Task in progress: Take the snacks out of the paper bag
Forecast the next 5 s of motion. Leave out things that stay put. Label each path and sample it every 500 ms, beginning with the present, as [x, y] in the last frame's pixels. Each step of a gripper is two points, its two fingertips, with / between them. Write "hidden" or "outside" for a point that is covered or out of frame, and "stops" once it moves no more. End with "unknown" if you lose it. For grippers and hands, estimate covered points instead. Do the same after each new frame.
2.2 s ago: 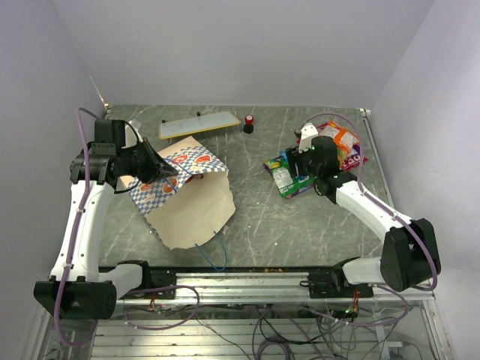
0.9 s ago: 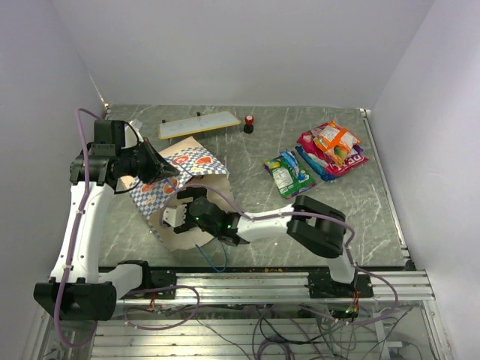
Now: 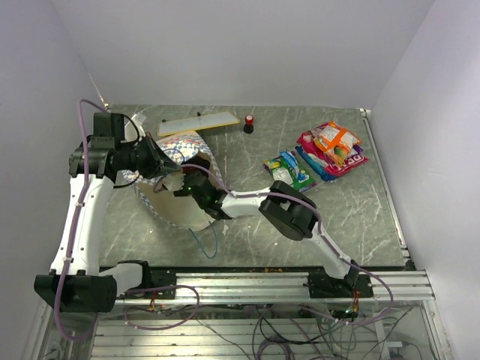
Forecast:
blue checkered paper bag: [179, 182] [181, 187] [183, 188] [183, 187] [183, 188] [184, 188] stops
small red snack packet: [188, 168] [191, 172] hidden [185, 173] [198, 183] [225, 180] [268, 143] [302, 128] [290, 148] [282, 158] [284, 161]
robot's left gripper: [180, 168]/[180, 168] [177, 156]/[177, 156] [179, 157]/[179, 157] [179, 158]/[179, 158] [177, 158]/[177, 158] [177, 162]/[177, 162] [178, 163]/[178, 163] [183, 165]/[183, 165] stops
robot's right gripper: [192, 176]/[197, 157] [197, 179]/[200, 160] [195, 169]/[199, 154] [195, 168]/[195, 165] [195, 185]/[196, 181] [226, 195]/[228, 190] [275, 136]/[280, 134] [307, 139]/[311, 139] [291, 153]/[295, 152] [283, 164]/[287, 163] [288, 166]/[291, 165]

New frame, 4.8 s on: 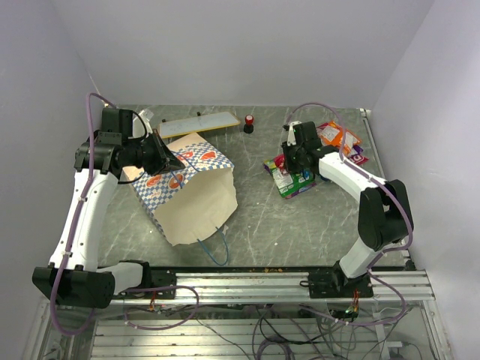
blue checkered paper bag: [187, 190] [187, 190] [187, 190] [187, 190] [187, 190] [187, 188] [223, 191] [247, 190] [235, 187] stops
small red snack packet: [283, 161] [285, 161] [284, 164] [293, 189] [298, 214] stops
robot's left gripper: [184, 166]/[184, 166] [184, 166]/[184, 166] [184, 165]/[184, 165] [184, 165]/[184, 165] [185, 163]/[185, 163] [189, 149]/[189, 149] [209, 118]/[209, 118] [190, 146]/[190, 146] [175, 160]/[177, 158] [161, 163]/[181, 149] [142, 160]/[165, 148]
robot's right gripper: [286, 166]/[289, 166] [289, 166]/[292, 165] [286, 168]/[296, 165] [286, 161]/[300, 157] [285, 159]/[301, 155] [284, 157]/[300, 152] [284, 146]/[302, 140] [289, 141]/[309, 135] [290, 142]/[312, 138] [292, 139]/[320, 137] [303, 118]/[332, 123]

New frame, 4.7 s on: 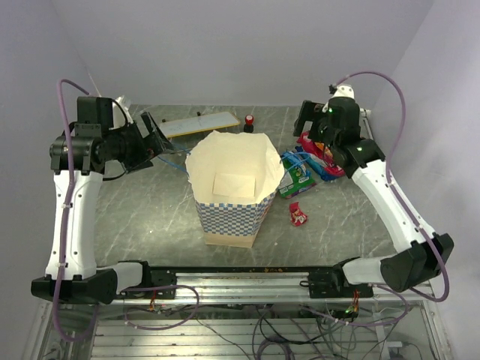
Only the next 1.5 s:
robot's left gripper: [152, 162]/[175, 149] [134, 158]/[159, 147] [130, 154]/[157, 146] [131, 138]/[157, 135]
robot's right gripper: [296, 123]/[325, 128] [316, 112]/[347, 116] [364, 113]/[395, 125] [367, 129]/[397, 142]

